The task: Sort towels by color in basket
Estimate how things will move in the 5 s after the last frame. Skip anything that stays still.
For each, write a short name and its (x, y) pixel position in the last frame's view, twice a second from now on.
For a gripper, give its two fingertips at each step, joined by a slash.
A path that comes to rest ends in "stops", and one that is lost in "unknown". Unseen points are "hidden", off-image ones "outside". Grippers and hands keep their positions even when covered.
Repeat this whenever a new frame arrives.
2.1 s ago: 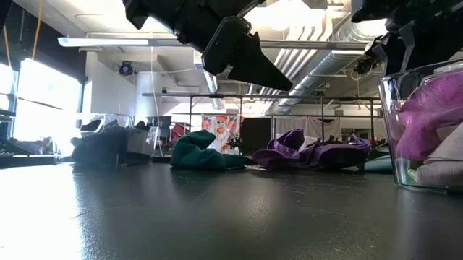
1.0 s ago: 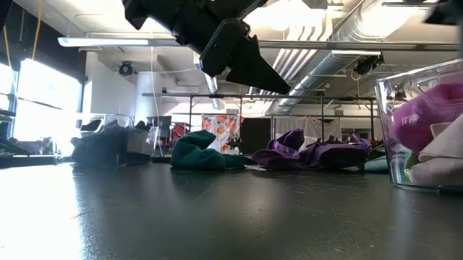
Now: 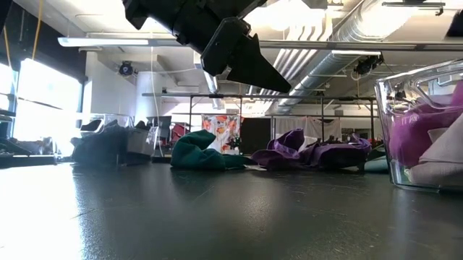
purple towel: (311, 153) (311, 153) (311, 153) (311, 153) (311, 153) (311, 153) (311, 153) (311, 153) (311, 153) (312, 153) (298, 154)
magenta towel: (427, 129) (425, 124) (423, 120) (422, 118) hidden hidden hidden hidden hidden hidden hidden
left gripper: (288, 92)/(291, 87) (299, 93)/(302, 87) (310, 95)/(313, 87) (316, 95)/(320, 87) outside outside outside (334, 166)/(326, 160) (348, 175)/(331, 170) (324, 128)/(318, 123) (275, 69)/(275, 65)
right gripper: outside outside outside outside outside outside outside (279, 114)/(289, 116) (284, 133)/(295, 133) (317, 148)/(324, 145) (317, 165)/(324, 163)

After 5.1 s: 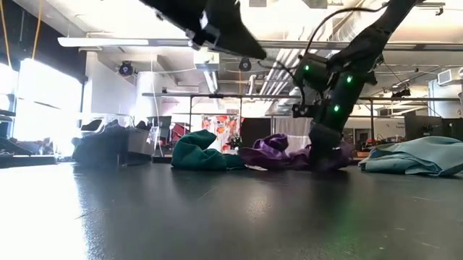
purple towel: (295, 155) (284, 134) (265, 125) (259, 109) (261, 96) (242, 79) (192, 57) (137, 67) (121, 108) (119, 119) (119, 118)
left gripper: (264, 58)/(265, 53) (255, 70)/(253, 66) (256, 59)/(255, 54) (260, 45)/(258, 38) (263, 54)/(259, 46) (248, 53)/(244, 45) (207, 38)/(202, 33) (154, 52)/(149, 50) (135, 107)/(138, 104) (131, 123)/(142, 120) (124, 94)/(137, 93)
right gripper: (315, 169)/(323, 168) (295, 116)/(300, 118) (270, 88)/(273, 92) (257, 56)/(259, 62) (258, 35)/(261, 41) (259, 22)/(262, 28) outside outside outside outside outside

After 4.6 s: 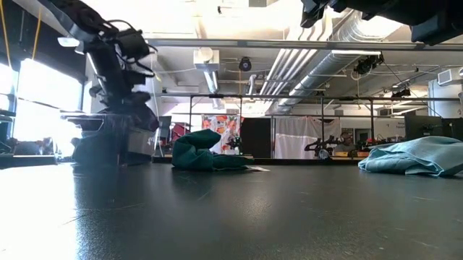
purple towel: (119, 120) (119, 118) (110, 122) (111, 121) (102, 122) (114, 120) (117, 119) (117, 122) (126, 125) (123, 126) (119, 127)
clear bin with dark towels: (106, 140) (106, 140) (105, 140) (103, 140) (102, 140) (108, 140) (110, 140) (110, 140) (119, 140) stops
left gripper: (130, 124)/(143, 121) (122, 87)/(136, 86) (130, 137)/(137, 136) (137, 126)/(143, 123) (132, 126)/(138, 123) (147, 120)/(156, 116) (146, 96)/(159, 92) (109, 115)/(121, 117) (128, 144)/(135, 143) stops

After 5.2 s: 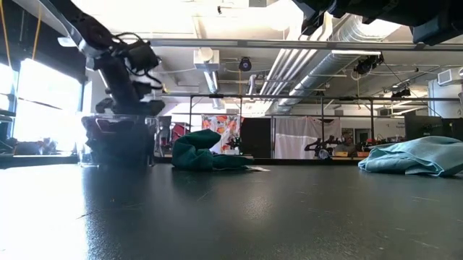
purple towel: (118, 127) (113, 127) (109, 127) (110, 128) (111, 129) (115, 126) (115, 124) (114, 123) (110, 123) (109, 118) (102, 120)
clear bin with dark towels: (116, 140) (112, 140) (109, 140) (109, 140) (108, 140) (109, 140) (109, 140) (109, 140) (106, 140) (108, 130) (101, 135)
left gripper: (130, 141)/(137, 139) (134, 130)/(140, 128) (133, 125)/(138, 122) (110, 140)/(116, 139) (102, 145)/(108, 144) (109, 126)/(115, 125) (112, 115)/(117, 114) (119, 113)/(124, 110) (109, 127)/(114, 124) (105, 107)/(110, 105) (101, 100)/(107, 98)

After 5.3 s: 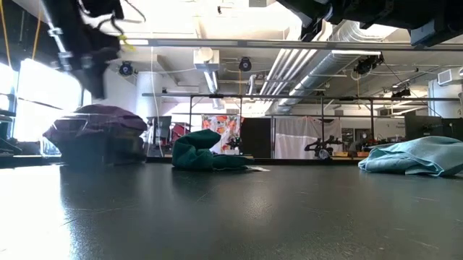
purple towel: (97, 123) (97, 123) (97, 131) (97, 129) (96, 129) (96, 130) (101, 129) (106, 129) stops
clear bin with dark towels: (95, 140) (95, 140) (95, 140) (95, 140) (94, 140) (94, 140) (97, 140) (101, 139) (108, 140) stops
left gripper: (98, 99)/(105, 97) (114, 113)/(119, 112) (108, 141)/(113, 139) (121, 114)/(129, 111) (124, 127)/(131, 124) (124, 145)/(130, 143) (121, 147)/(127, 145) (119, 149)/(124, 148) (121, 142)/(125, 141) (112, 116)/(115, 115) (104, 139)/(109, 138)

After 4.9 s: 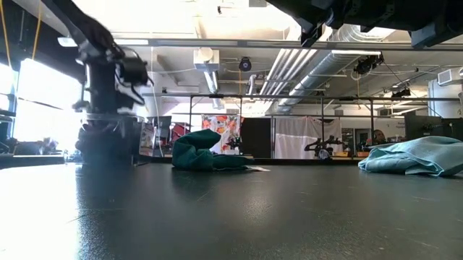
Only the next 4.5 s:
clear bin with dark towels: (109, 140) (108, 140) (108, 140) (108, 140) (104, 140) (100, 140) stops
light blue towel: (417, 157) (417, 157) (417, 157) (417, 157) (417, 157) (417, 157) (417, 157) (417, 157) (414, 159) (396, 160)
left gripper: (103, 141)/(109, 140) (105, 133)/(110, 132) (107, 125)/(112, 123) (127, 116)/(131, 114) (115, 121)/(120, 118) (112, 114)/(116, 111) (127, 91)/(131, 88) (172, 76)/(174, 72) (181, 92)/(183, 88) (184, 92)/(186, 88)
right gripper: (265, 1)/(272, 0) (264, 3)/(270, 0) (263, 5)/(268, 0) (261, 10)/(264, 1) (260, 12)/(263, 1) (261, 10)/(263, 2) (262, 8)/(264, 2) (343, 88)/(349, 87) (392, 147)/(397, 146) (386, 166)/(391, 165)

